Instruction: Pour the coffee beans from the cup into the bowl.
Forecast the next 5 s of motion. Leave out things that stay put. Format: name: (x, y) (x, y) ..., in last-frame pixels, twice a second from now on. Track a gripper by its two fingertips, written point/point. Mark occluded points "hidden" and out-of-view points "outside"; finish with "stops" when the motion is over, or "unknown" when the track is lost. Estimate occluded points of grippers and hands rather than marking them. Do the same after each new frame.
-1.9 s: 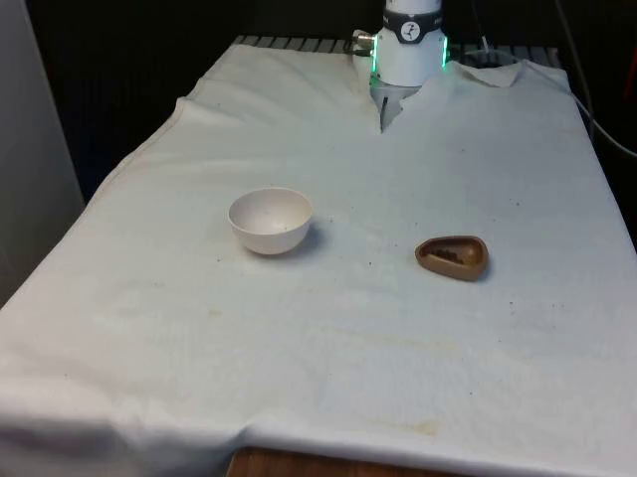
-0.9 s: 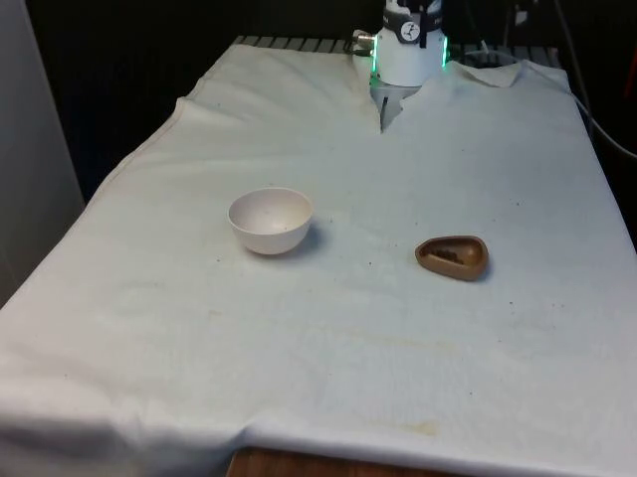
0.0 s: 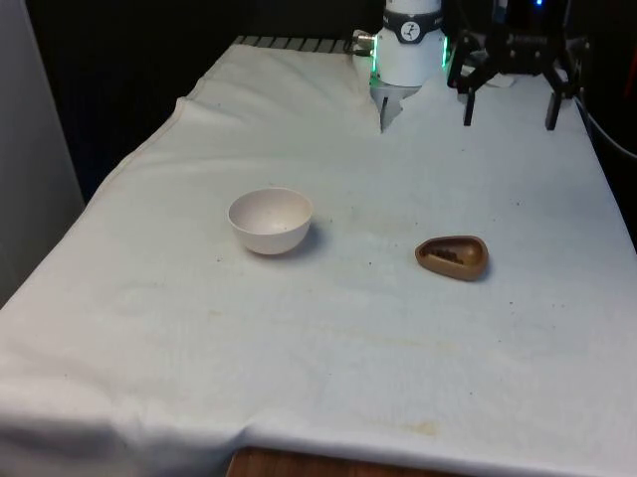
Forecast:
robot gripper: (467, 124)/(549, 128) (463, 158)/(544, 165) (456, 184)/(533, 194) (454, 192)/(532, 202) (455, 206)/(530, 214) (459, 223)/(533, 229) (463, 234)/(536, 238) (465, 242)/(538, 248) (463, 246)/(536, 252) (462, 250)/(535, 256) (460, 253)/(533, 260)

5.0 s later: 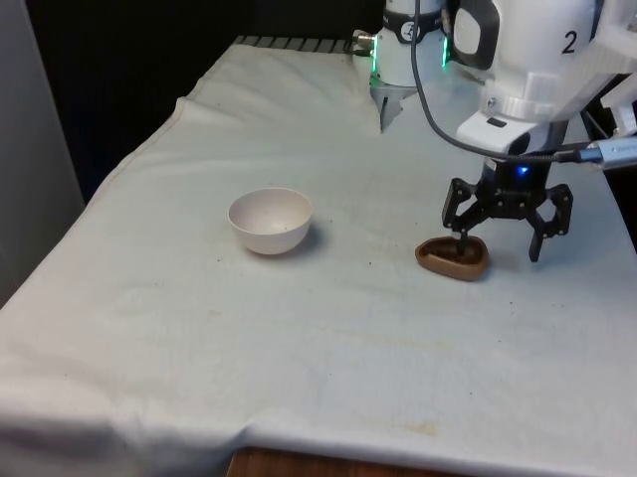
brown wooden cup: (453, 257) (453, 257) (453, 257) (453, 257) (453, 259) (452, 259) (451, 250) (450, 236) (445, 215) (439, 196) (413, 183)
coffee beans: (446, 255) (446, 255) (446, 255) (446, 255) (446, 258) (445, 258) (444, 250) (443, 235) (438, 214) (432, 194) (407, 180)
robot gripper: (460, 253)/(533, 260) (457, 254)/(529, 261) (453, 255)/(526, 262) (450, 256)/(522, 262) (471, 261)/(499, 266) (480, 262)/(491, 267) (479, 254)/(491, 260) (478, 238)/(491, 244) (473, 218)/(486, 225) (467, 199)/(480, 207) (441, 185)/(454, 195)

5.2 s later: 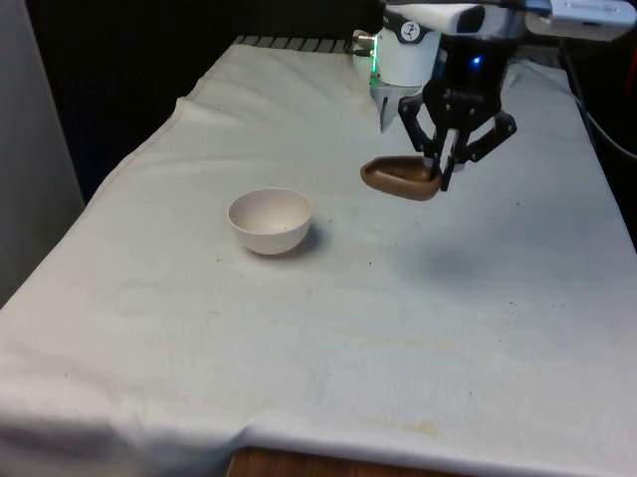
brown wooden cup: (403, 178) (372, 168) (347, 162) (331, 157) (314, 156) (297, 154) (289, 153) (287, 154) (285, 155) (284, 156) (282, 162)
coffee beans: (397, 175) (367, 165) (344, 159) (329, 155) (313, 154) (296, 152) (288, 152) (286, 151) (284, 151) (282, 152) hidden
robot gripper: (431, 180)/(444, 190) (400, 171)/(412, 182) (375, 164)/(388, 176) (359, 159)/(372, 170) (340, 156)/(354, 166) (322, 153)/(336, 163) (313, 151)/(327, 160) (310, 149)/(323, 156) (307, 147)/(320, 152) (305, 147)/(318, 152) (302, 150)/(314, 154)

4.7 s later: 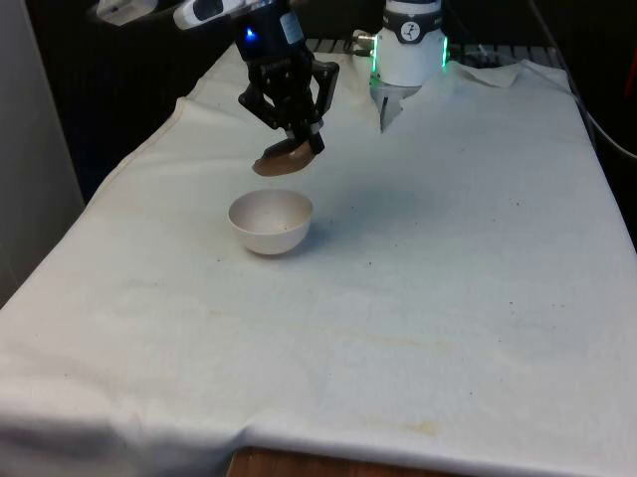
brown wooden cup: (284, 157) (281, 165) (278, 173) (276, 177) (272, 176) (269, 177) (271, 171) (270, 169) (269, 168) (266, 167) (265, 162)
robot gripper: (305, 147)/(317, 152) (300, 153)/(313, 156) (296, 158)/(308, 160) (292, 159)/(303, 161) (286, 156)/(297, 157) (281, 155)/(292, 155) (280, 150)/(291, 148) (277, 148)/(287, 145) (273, 146)/(284, 143) (269, 144)/(279, 140) (265, 138)/(275, 134)

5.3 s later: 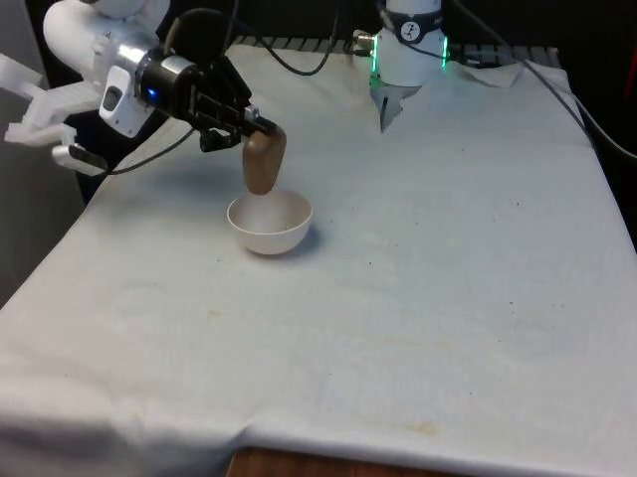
brown wooden cup: (264, 159) (260, 152) (259, 147) (261, 146) (261, 126) (263, 114) (264, 104) (266, 96) (273, 92) (285, 90) (298, 95)
robot gripper: (262, 135)/(273, 130) (255, 126)/(266, 120) (253, 120)/(264, 113) (254, 118)/(265, 111) (254, 97)/(265, 89) (254, 84)/(265, 77) (255, 74)/(266, 66) (258, 65)/(268, 57) (266, 60)/(276, 51) (281, 56)/(291, 48) (296, 62)/(307, 53)

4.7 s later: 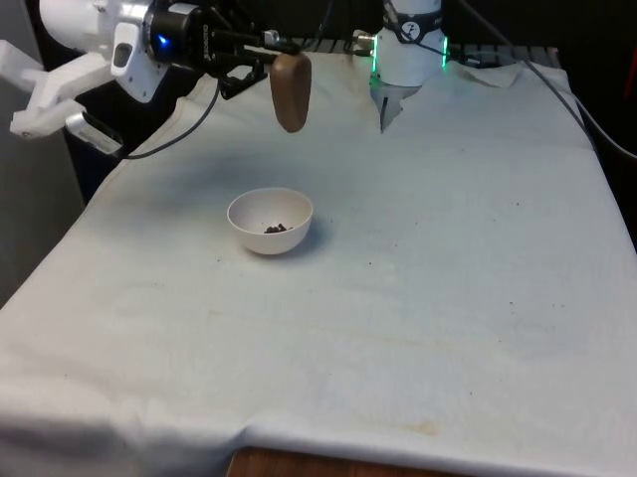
brown wooden cup: (291, 91) (303, 97) (315, 102) (323, 103) (332, 110) (339, 121) (341, 134) (339, 146) (338, 155) (346, 160) (359, 165)
robot gripper: (288, 58)/(298, 50) (301, 64)/(313, 55) (314, 70)/(326, 60) (324, 72)/(336, 62) (336, 80)/(347, 71) (345, 92)/(356, 83) (347, 106)/(358, 98) (346, 120)/(358, 113) (346, 131)/(359, 124) (356, 137)/(369, 132) (369, 142)/(384, 138)

